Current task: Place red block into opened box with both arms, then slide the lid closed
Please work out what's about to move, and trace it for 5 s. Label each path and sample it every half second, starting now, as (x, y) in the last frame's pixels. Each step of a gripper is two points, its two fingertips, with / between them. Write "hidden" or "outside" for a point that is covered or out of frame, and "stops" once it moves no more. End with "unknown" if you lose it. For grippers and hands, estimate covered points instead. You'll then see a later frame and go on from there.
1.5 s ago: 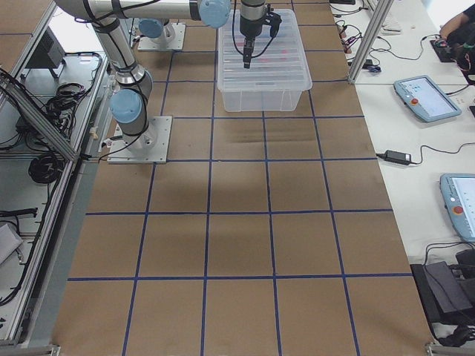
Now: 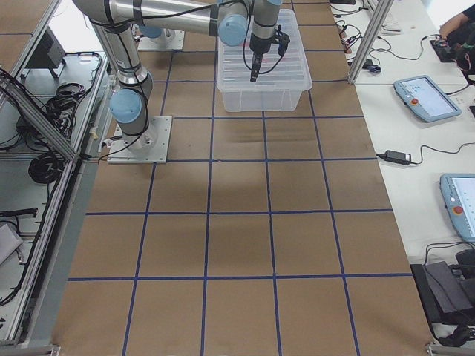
clear plastic box lid: (262, 47) (262, 47) (262, 47) (262, 47) (262, 49) (263, 55) (263, 63) (264, 69) (264, 74) (264, 77) (265, 80)
robot's right gripper: (256, 66)/(253, 81) (263, 76)/(261, 91) (268, 81)/(265, 95) (268, 85)/(265, 100) (269, 88)/(266, 103) (270, 96)/(267, 111) (271, 106)/(269, 121) (271, 113)/(270, 130) (272, 119)/(271, 136) (272, 121)/(271, 138) (272, 125)/(272, 141)

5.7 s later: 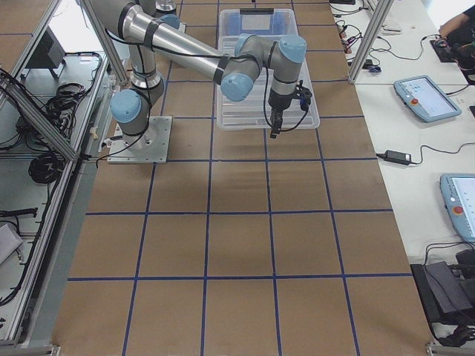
robot's left gripper: outside/(253, 2) (252, 8)/(250, 15) (252, 15)/(251, 22) (253, 17)/(253, 21) (255, 8)/(255, 11) outside (261, 2)/(262, 5) (260, 15)/(261, 19) (259, 30)/(260, 33) (257, 36)/(258, 40) (257, 41)/(258, 45)
robot's right gripper: (273, 121)/(273, 137) (271, 106)/(271, 122) (269, 83)/(270, 97) (267, 76)/(267, 91) (269, 72)/(269, 87) (269, 69)/(269, 85) (267, 68)/(267, 84) (265, 69)/(265, 84) stops

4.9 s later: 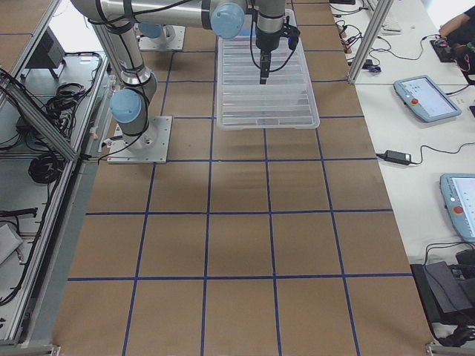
robot's left gripper: (257, 40)/(258, 44) (256, 43)/(257, 47) (263, 28)/(265, 37) (267, 4)/(269, 13) outside outside stops
robot's right gripper: (263, 68)/(263, 84) (263, 68)/(263, 84) (263, 69)/(263, 84) (263, 69)/(263, 84) (266, 73)/(265, 89) (268, 95)/(266, 112) (276, 122)/(277, 141) (278, 132)/(279, 151) (272, 133)/(273, 152) (270, 132)/(271, 151) (269, 130)/(269, 148)

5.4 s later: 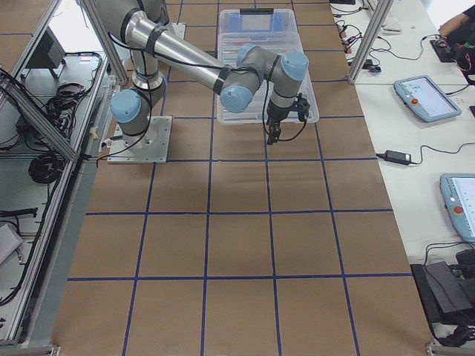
clear plastic box lid: (264, 76) (264, 70) (263, 64) (263, 53) (262, 50) stops
robot's right gripper: (269, 125)/(270, 144) (269, 119)/(268, 136) (269, 109)/(268, 125) (269, 97)/(266, 112) (269, 90)/(265, 103) (272, 86)/(270, 100) (272, 61)/(269, 77) (261, 44)/(260, 61) (255, 48)/(254, 63) stops

